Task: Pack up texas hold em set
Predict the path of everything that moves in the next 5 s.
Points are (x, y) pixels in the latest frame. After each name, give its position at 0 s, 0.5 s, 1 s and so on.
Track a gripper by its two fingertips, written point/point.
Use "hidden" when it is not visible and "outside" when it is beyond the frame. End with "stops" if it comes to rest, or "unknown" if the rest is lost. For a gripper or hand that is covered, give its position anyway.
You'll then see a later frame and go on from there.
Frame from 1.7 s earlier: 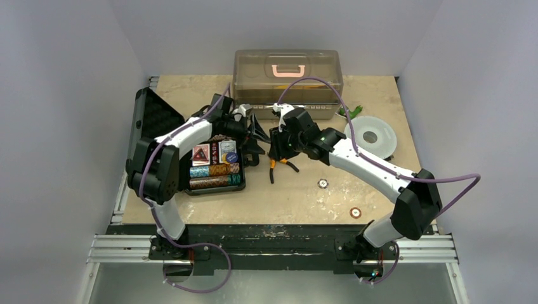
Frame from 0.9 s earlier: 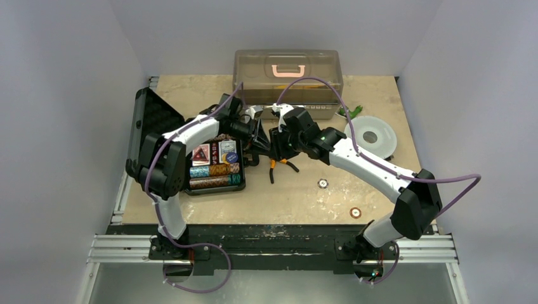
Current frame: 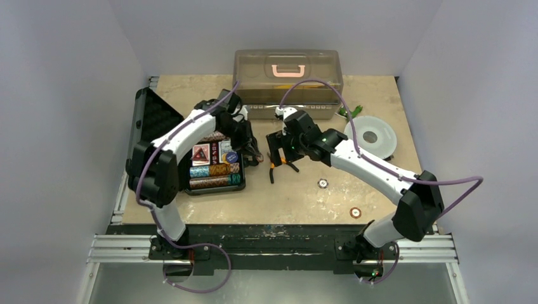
reddish-brown poker chip: (260, 158) (235, 159) (224, 160) hidden hidden hidden hidden hidden hidden hidden hidden
robot's left gripper: (259, 156)/(259, 156) (228, 162)/(228, 162) (228, 161)/(228, 161) (226, 163)/(226, 163) (220, 165)/(226, 165) (225, 158)/(236, 155) (238, 160)/(249, 155) (242, 158)/(252, 154) stops
robot's right gripper: (272, 159)/(291, 152) (288, 169)/(308, 163) (294, 170)/(315, 165) (294, 169)/(315, 165) (299, 170)/(321, 167) (340, 167)/(362, 179) (347, 202)/(364, 219) (347, 200)/(361, 215) (347, 203)/(357, 215) (333, 205)/(341, 213) (326, 187)/(341, 198)

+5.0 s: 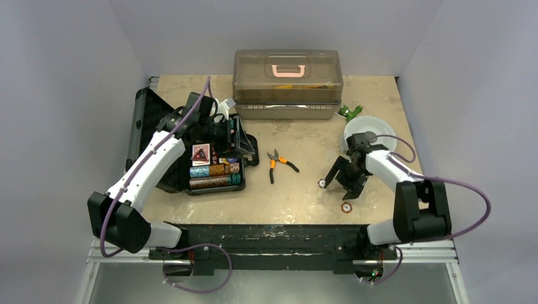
orange poker chip: (346, 207) (346, 207) (346, 207) (346, 207) (346, 207) (343, 207) (340, 207) (329, 188) (308, 166) (293, 157) (289, 155)
robot's left gripper: (243, 157)/(253, 152) (244, 157)/(254, 152) (245, 159)/(254, 155) (245, 161)/(255, 156) (245, 161)/(255, 156) (245, 161)/(255, 156) (246, 161)/(255, 157) (248, 161)/(257, 157) (267, 165)/(277, 163) (276, 158)/(284, 157) (283, 158)/(287, 157)
robot's right gripper: (326, 187)/(341, 198) (341, 192)/(354, 205) (339, 195)/(353, 208) (342, 202)/(351, 209) (341, 203)/(350, 210) (339, 205)/(346, 211) (337, 205)/(344, 210) (328, 187)/(334, 192) (307, 164)/(311, 169) (291, 155)/(295, 161) (287, 153)/(291, 159)

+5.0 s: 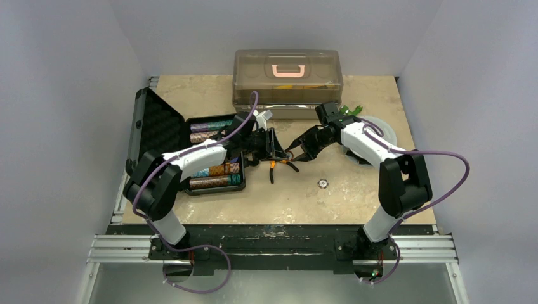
orange poker chip: (289, 155) (288, 155) (250, 165) (225, 170) (224, 169) (223, 169) hidden hidden hidden hidden hidden
robot's left gripper: (284, 158)/(287, 157) (288, 157)/(288, 157) (249, 166)/(249, 166) (228, 168)/(228, 168) (225, 170)/(225, 170) (224, 172)/(224, 172) (220, 167)/(226, 166) (224, 164)/(225, 164) (227, 164)/(227, 164) (221, 164)/(224, 164) (215, 158)/(224, 156)
robot's right gripper: (287, 153)/(290, 159) (285, 152)/(289, 159) (291, 148)/(311, 160) (297, 160)/(317, 168) (298, 160)/(318, 168) (298, 161)/(319, 169) (299, 165)/(320, 172) (299, 165)/(319, 172) (300, 168)/(321, 174) (303, 168)/(324, 173) (308, 167)/(332, 169)

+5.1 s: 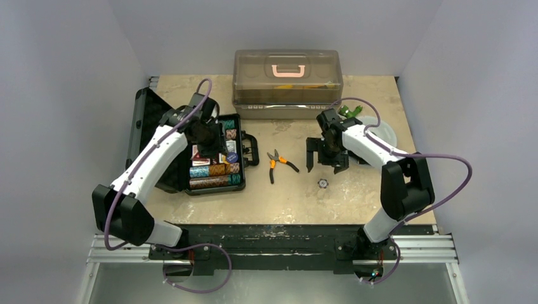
robot's left gripper: (218, 158)/(227, 156) (232, 165)/(241, 161) (235, 165)/(244, 161) (237, 167)/(246, 162) (233, 166)/(241, 163) (222, 162)/(231, 161) (230, 160)/(239, 160) (228, 162)/(238, 162) (227, 163)/(236, 163) (221, 164)/(230, 164) (220, 158)/(231, 158)
robot's right gripper: (309, 171)/(333, 172) (313, 180)/(332, 182) (316, 182)/(329, 184) (318, 182)/(330, 184) (314, 183)/(330, 184) stops

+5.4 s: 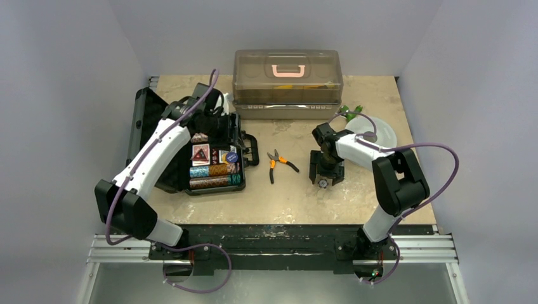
blue and white poker chip: (323, 183) (323, 183) (320, 181) (312, 174) (312, 171) (314, 170) (314, 170) (314, 170) (314, 171) (313, 169) (309, 164)
robot's left gripper: (232, 150)/(243, 148) (239, 154)/(250, 150) (243, 155)/(254, 152) (256, 160)/(265, 154) (271, 158)/(277, 150) (265, 160)/(272, 153) (264, 168)/(272, 163) (264, 169)/(272, 163) (263, 170)/(272, 164) (263, 170)/(271, 165) (264, 162)/(271, 155)
robot's right gripper: (314, 183)/(330, 184) (316, 183)/(326, 185) (317, 183)/(325, 184) (310, 172)/(317, 172) (287, 163)/(292, 161) (309, 165)/(324, 166) (310, 170)/(324, 171) (308, 171)/(320, 171) (309, 170)/(318, 170) (311, 169)/(317, 169) (305, 160)/(312, 159)

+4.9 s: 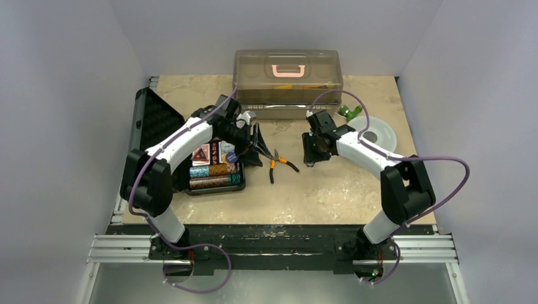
blue and white poker chip: (310, 164) (299, 164) (295, 163) (291, 163) (290, 163) (287, 165) (257, 163) (236, 160) stops
robot's left gripper: (263, 164)/(271, 158) (270, 153)/(277, 145) (280, 157)/(286, 149) (287, 158)/(291, 152) (287, 165)/(291, 160) (292, 162)/(292, 162) (258, 159)/(258, 159) (236, 160)/(236, 160) (236, 160)/(236, 160) stops
robot's right gripper: (306, 161)/(313, 160) (294, 161)/(300, 160) (290, 161)/(296, 159) (288, 160)/(294, 158) (288, 161)/(294, 159) (287, 161)/(292, 159) (292, 161)/(308, 156) (298, 170)/(314, 166) stops

